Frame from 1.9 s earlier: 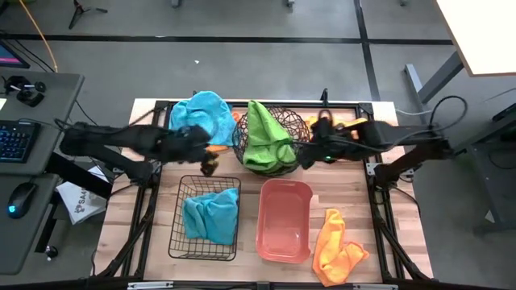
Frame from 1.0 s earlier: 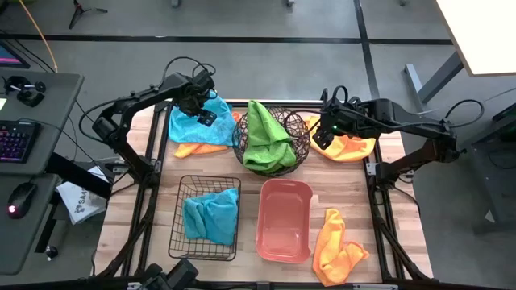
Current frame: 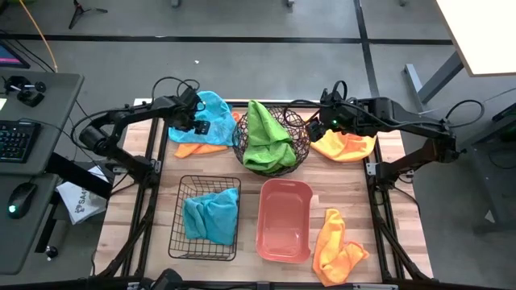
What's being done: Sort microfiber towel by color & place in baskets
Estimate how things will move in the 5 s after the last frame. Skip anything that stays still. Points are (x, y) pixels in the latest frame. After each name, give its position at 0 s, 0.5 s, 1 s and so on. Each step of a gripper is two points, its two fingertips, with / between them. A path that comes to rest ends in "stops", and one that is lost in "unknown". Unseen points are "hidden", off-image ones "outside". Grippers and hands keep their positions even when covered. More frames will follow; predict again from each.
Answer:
blue microfiber towel: (202, 121) (204, 118) (206, 116) (205, 120) (203, 126) (202, 130) (202, 130) (202, 130) (202, 130) (198, 114) (217, 129)
robot's left gripper: (191, 130)/(200, 132) (195, 132)/(198, 133) (194, 117)/(195, 117) (185, 95)/(185, 95) (184, 99)/(186, 99) (186, 109)/(190, 110) (180, 127)/(187, 125) (187, 130)/(193, 125) (195, 123)/(197, 122) (180, 78)/(180, 78) (220, 116)/(220, 116)
robot's right gripper: (310, 121)/(325, 112) (310, 121)/(325, 112) (310, 121)/(325, 112) (309, 122)/(324, 113) (308, 122)/(323, 113) (309, 122)/(323, 113) (309, 121)/(324, 112) (311, 116)/(326, 108) (311, 116)/(325, 108) (310, 116)/(324, 107) (297, 113)/(311, 106)

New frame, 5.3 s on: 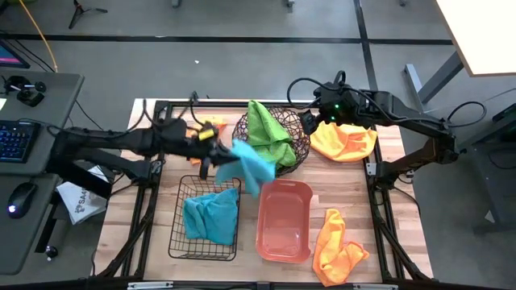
blue microfiber towel: (249, 166) (223, 198) (211, 199) (212, 209) stops
robot's left gripper: (240, 158)/(240, 158) (213, 187)/(213, 187) (201, 213)/(201, 213) (212, 233)/(212, 233) (214, 230)/(214, 230) (208, 234)/(210, 239) (199, 220)/(200, 226) (218, 168)/(219, 176) (221, 135)/(224, 140) (223, 131)/(225, 136) (208, 113)/(201, 121)
robot's right gripper: (299, 115)/(312, 106) (298, 126)/(307, 113) (297, 138)/(306, 126) (295, 134)/(305, 124) (293, 133)/(303, 123) (293, 132)/(303, 122) (294, 134)/(303, 124) (326, 174)/(337, 164) (328, 156)/(344, 157) (329, 153)/(342, 158) (338, 144)/(338, 144)

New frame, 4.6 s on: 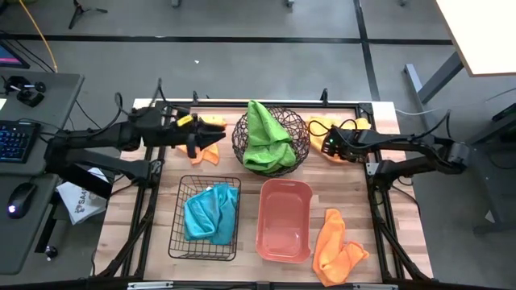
orange microfiber towel: (340, 139) (334, 130) (318, 158) (302, 186) (285, 214) (283, 223) (284, 227) stops
orange microfiber towel: (336, 251) (336, 251) (336, 251) (336, 251) (336, 251) (336, 251) (336, 251) (337, 246) (337, 232) (338, 218) (326, 210)
robot's left gripper: (225, 129)/(225, 134) (203, 111)/(195, 119) (205, 117)/(198, 126) (208, 118)/(201, 128) (208, 117)/(202, 127) (209, 118)/(202, 127) (211, 120)/(205, 129) (214, 123)/(208, 131) (214, 120)/(209, 128) (212, 114)/(207, 121) (211, 113)/(206, 121)
robot's right gripper: (331, 155)/(343, 158) (336, 133)/(337, 133) (317, 116)/(317, 116) (298, 204)/(298, 204) (292, 220)/(292, 220) (285, 228)/(287, 225) (300, 242)/(301, 227) (333, 259)/(338, 243) (329, 258)/(335, 242) (340, 234)/(340, 232) (325, 189)/(325, 189)

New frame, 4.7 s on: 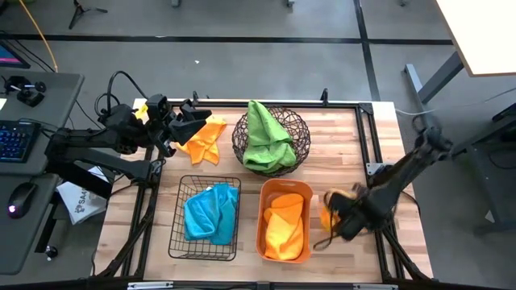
orange microfiber towel: (202, 139) (202, 139) (202, 139) (202, 139) (202, 139) (202, 139) (202, 139) (202, 139) (202, 139) (202, 139) (206, 126)
orange microfiber towel: (339, 212) (317, 209) (296, 207) (283, 212) (281, 222) stops
robot's left gripper: (211, 113)/(206, 121) (211, 113)/(206, 121) (211, 113)/(206, 121) (211, 113)/(206, 121) (205, 111)/(199, 119) (196, 118)/(192, 127) (211, 128)/(217, 131) (194, 124)/(203, 125) (194, 127)/(202, 129) (201, 135)/(203, 137) (202, 103)/(202, 103)
robot's right gripper: (342, 214)/(342, 213) (313, 186)/(313, 186) (301, 204)/(301, 204) (288, 212)/(288, 212) (282, 233)/(285, 223) (283, 206)/(291, 189) (314, 155)/(328, 140) (315, 158)/(325, 148) (312, 171)/(320, 163) (309, 173)/(317, 167) (298, 166)/(306, 164)

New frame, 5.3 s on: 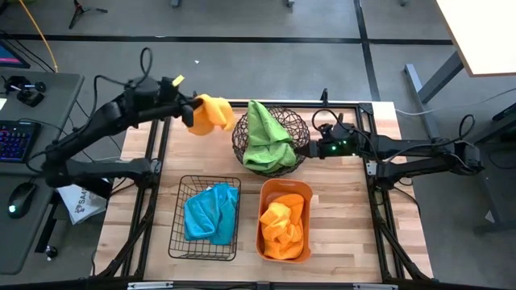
orange microfiber towel: (210, 114) (248, 139) (267, 180) (283, 212) (284, 211) (286, 210) (285, 210) (282, 210) (279, 208) stops
robot's left gripper: (203, 100)/(203, 100) (241, 114)/(241, 114) (274, 171)/(274, 171) (301, 194)/(301, 194) (287, 212)/(287, 212) (261, 202)/(261, 202) (288, 204)/(288, 204) (279, 209)/(279, 209) (277, 208)/(277, 209) (273, 204)/(271, 215) (261, 153)/(263, 168)
robot's right gripper: (293, 151)/(301, 152) (296, 146)/(302, 145) (310, 142)/(314, 137) (312, 147)/(319, 143) (312, 149)/(319, 143) (313, 146)/(321, 140) (313, 142)/(322, 136) stops

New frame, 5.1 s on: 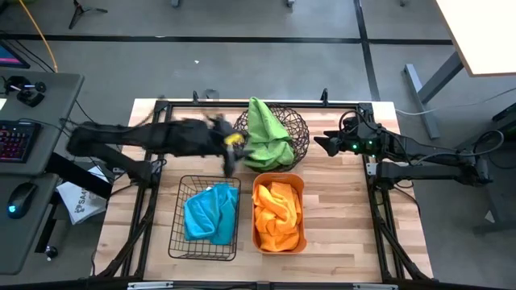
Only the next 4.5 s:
robot's left gripper: (252, 139)/(256, 152) (211, 136)/(212, 143) (201, 147)/(201, 147) stops
robot's right gripper: (314, 139)/(323, 133) (314, 138)/(323, 133) (314, 143)/(319, 140) (321, 156)/(321, 156) (351, 151)/(351, 151) (334, 165)/(334, 165) (324, 168)/(324, 168) stops

